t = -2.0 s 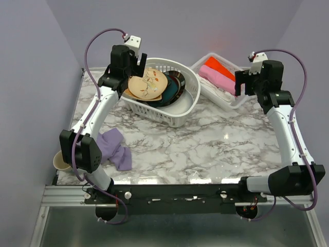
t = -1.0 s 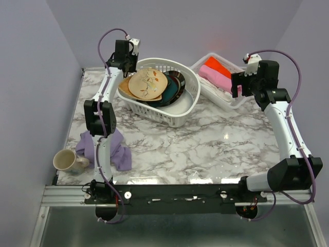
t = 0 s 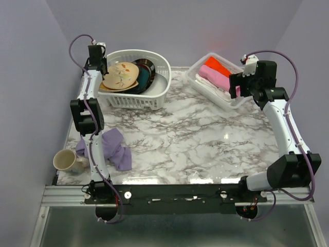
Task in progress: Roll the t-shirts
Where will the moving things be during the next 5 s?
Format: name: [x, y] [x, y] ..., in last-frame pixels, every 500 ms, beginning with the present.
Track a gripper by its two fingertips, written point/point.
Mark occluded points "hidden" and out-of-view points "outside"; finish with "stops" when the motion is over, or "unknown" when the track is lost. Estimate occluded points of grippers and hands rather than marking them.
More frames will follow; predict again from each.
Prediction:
white basket of plates: [132, 79] [102, 75] stops
white tray of rolled t-shirts: [220, 81] [220, 81] [220, 81] [220, 81] [220, 83] [220, 83] [224, 83] [242, 85] [258, 84] [262, 83] [262, 83]
robot's left gripper: [99, 72]/[99, 72] [68, 71]/[68, 71] [69, 52]/[77, 52] [87, 55]/[97, 56] [92, 57]/[102, 58] [97, 56]/[107, 57] [99, 56]/[109, 57] [104, 56]/[114, 57] [108, 55]/[119, 57] [111, 59]/[124, 63] [115, 129]/[122, 137]
robot's right gripper: [231, 91]/[248, 86] [229, 92]/[246, 87] [226, 93]/[241, 87] [217, 97]/[227, 88] [217, 100]/[225, 95] [214, 93]/[223, 87] [212, 104]/[218, 101] [223, 100]/[224, 100] [236, 95]/[237, 95] [234, 95]/[246, 91] [216, 88]/[231, 80]

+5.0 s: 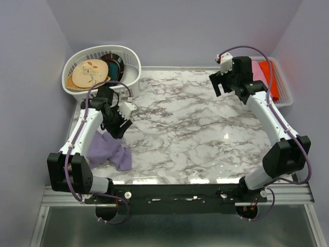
purple t-shirt: [104, 149] [110, 147] [151, 122] [158, 113] [172, 123] [172, 123] [172, 123] [172, 123] [171, 123] [176, 125] [186, 126]
robot's left gripper: [115, 129]/[122, 138] [119, 136]/[119, 136] [149, 100]/[149, 100] [165, 82]/[165, 82] [161, 91]/[169, 101] [136, 98]/[145, 107] [118, 100]/[131, 108] [112, 100]/[126, 106] [120, 106]/[131, 112] [123, 109]/[134, 116] [127, 118]/[137, 124]
robot's right gripper: [216, 89]/[231, 80] [209, 96]/[223, 88] [206, 97]/[219, 88] [203, 99]/[215, 89] [209, 110]/[218, 96] [187, 138]/[185, 125] [174, 141]/[169, 128] [174, 141]/[172, 136] [174, 122]/[174, 122] [186, 66]/[186, 66] [221, 113]/[227, 106]

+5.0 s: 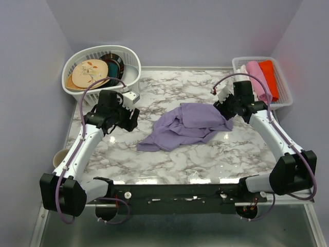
robot's left gripper: [127, 118]/[137, 124] [129, 122]/[139, 128] [128, 124]/[138, 130] [123, 122]/[134, 128] [121, 122]/[132, 127] [121, 122]/[132, 127] [121, 122]/[132, 127] [127, 124]/[137, 130] [141, 135]/[149, 143] [153, 135]/[159, 140] [158, 141]/[160, 144]
robot's right gripper: [221, 113]/[227, 106] [205, 104]/[210, 96] [184, 129]/[185, 122] [184, 131]/[185, 124] [184, 126]/[185, 121] [184, 127]/[185, 123] [187, 119]/[187, 119] [201, 103]/[201, 103] [220, 86]/[220, 86] [225, 92]/[225, 92] [227, 91]/[227, 91]

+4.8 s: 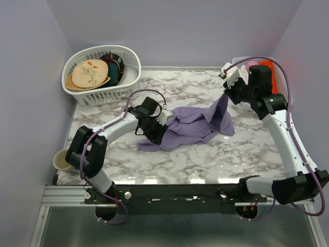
purple t-shirt: [190, 125] [191, 123] [194, 106] [195, 121] [195, 125] [194, 126] [194, 125] [196, 115] [196, 124] [193, 135] [191, 136]
robot's left gripper: [156, 139]/[161, 143] [156, 140]/[156, 140] [127, 110]/[127, 110] [146, 132]/[146, 141] [153, 117]/[158, 123] [169, 114]/[171, 117] [169, 117]/[169, 117] [158, 81]/[158, 81] [151, 121]/[151, 121] [153, 131]/[155, 136] [138, 145]/[140, 152]
robot's right gripper: [226, 92]/[226, 92] [228, 87]/[228, 87] [258, 48]/[258, 48] [252, 68]/[252, 68] [249, 74]/[249, 74] [248, 77]/[248, 77] [246, 76]/[246, 76] [255, 56]/[255, 56] [263, 71]/[263, 71] [233, 97]/[233, 97] [231, 96]/[231, 96]

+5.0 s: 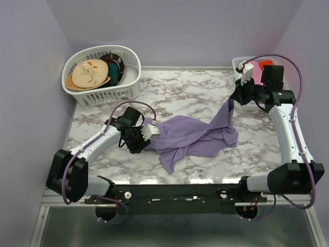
purple t-shirt: [191, 136] [191, 136] [191, 136] [192, 135] [190, 111] [189, 91] [190, 90] [190, 93] [195, 73] [196, 72] [185, 113]
robot's left gripper: [138, 145]/[140, 152] [137, 140]/[141, 148] [137, 140]/[141, 147] [139, 143]/[139, 143] [124, 92]/[124, 92] [96, 62]/[96, 62] [78, 48]/[78, 48] [108, 45]/[108, 45] [109, 13]/[109, 13] [114, 78]/[114, 78] [140, 156]/[140, 156]
robot's right gripper: [231, 96]/[231, 96] [232, 96]/[232, 96] [233, 95]/[233, 95] [233, 95]/[233, 95] [256, 45]/[256, 45] [278, 25]/[278, 25] [311, 21]/[311, 21] [287, 7]/[287, 7] outside [269, 70]/[269, 70] [235, 151]/[235, 151]

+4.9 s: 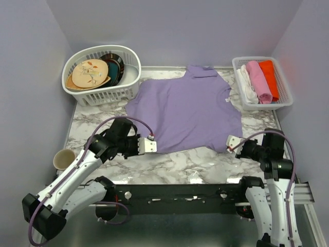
purple t-shirt: [185, 112] [184, 116] [183, 120] [181, 122] [182, 119] [183, 116] [183, 115] [183, 113] [180, 117] [177, 132] [176, 138]
robot's left gripper: [141, 150]/[141, 150] [135, 163]/[135, 163] [127, 168]/[127, 168] [128, 169]/[128, 169] [124, 164]/[124, 164] [125, 153]/[125, 153] [125, 147]/[125, 147] [122, 138]/[122, 138] [109, 135]/[109, 135] [101, 147]/[101, 147] [108, 151]/[108, 151]
robot's right gripper: [235, 142]/[235, 142] [236, 158]/[236, 158] [245, 147]/[245, 147] [239, 138]/[239, 138] [239, 113]/[239, 113] [235, 111]/[235, 111] [233, 110]/[233, 110] [242, 121]/[242, 121] [250, 133]/[250, 133] [250, 142]/[250, 142] [241, 137]/[241, 137]

